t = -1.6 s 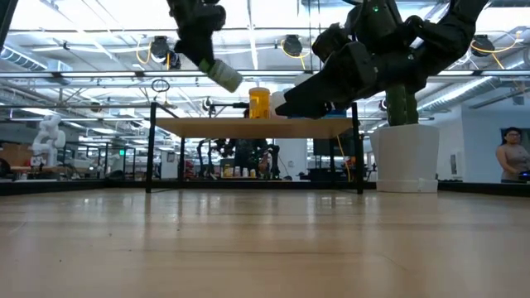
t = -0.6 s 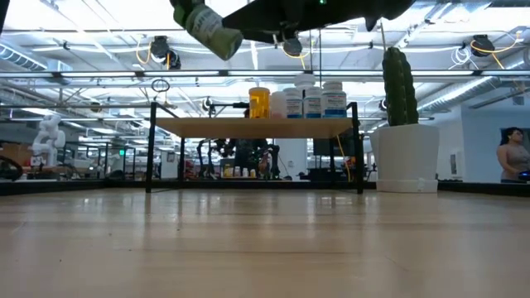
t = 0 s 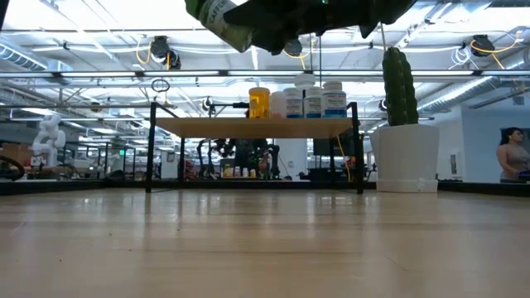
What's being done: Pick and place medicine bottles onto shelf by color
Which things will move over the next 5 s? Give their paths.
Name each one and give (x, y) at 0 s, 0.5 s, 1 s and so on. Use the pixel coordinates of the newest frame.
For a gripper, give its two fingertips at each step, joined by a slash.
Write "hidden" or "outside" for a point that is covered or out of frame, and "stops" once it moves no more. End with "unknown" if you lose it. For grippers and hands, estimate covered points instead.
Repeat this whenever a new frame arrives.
green caffeine bottle: (217, 17) (251, 10) (286, 4) (306, 0) (305, 0) (304, 0) (303, 0) (300, 3) (288, 21) (259, 39) (231, 69)
robot's left gripper: (209, 21)/(203, 3) outside outside outside outside outside outside outside (295, 6)/outside (261, 22)/(268, 12) (235, 58)/(243, 51)
robot's right gripper: (225, 20)/(226, 35) outside outside outside outside outside outside outside/(293, 4) (282, 38)/(289, 44) (280, 67)/(289, 74) (280, 66)/(288, 73)

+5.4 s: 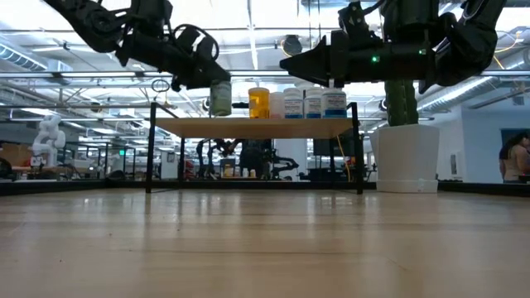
robot's left gripper: (224, 83)/(232, 76) (230, 95)/(239, 89) (229, 92)/(242, 83) (208, 33)/(213, 14) (185, 25)/(183, 16) (163, 52)/(160, 48) (154, 58)/(151, 55) (144, 67)/(140, 64) (133, 77)/(129, 75) (135, 88)/(132, 86) (136, 87)/(132, 84)
robot's right gripper: (280, 66)/(289, 73) (280, 66)/(289, 73) (280, 66)/(288, 74) (295, 57)/(297, 65) (367, 2)/(367, 3) (402, 14)/(402, 14) (414, 43)/(414, 43) (422, 39)/(422, 40) (422, 57)/(422, 57) (421, 63)/(421, 63) (421, 62)/(421, 62)

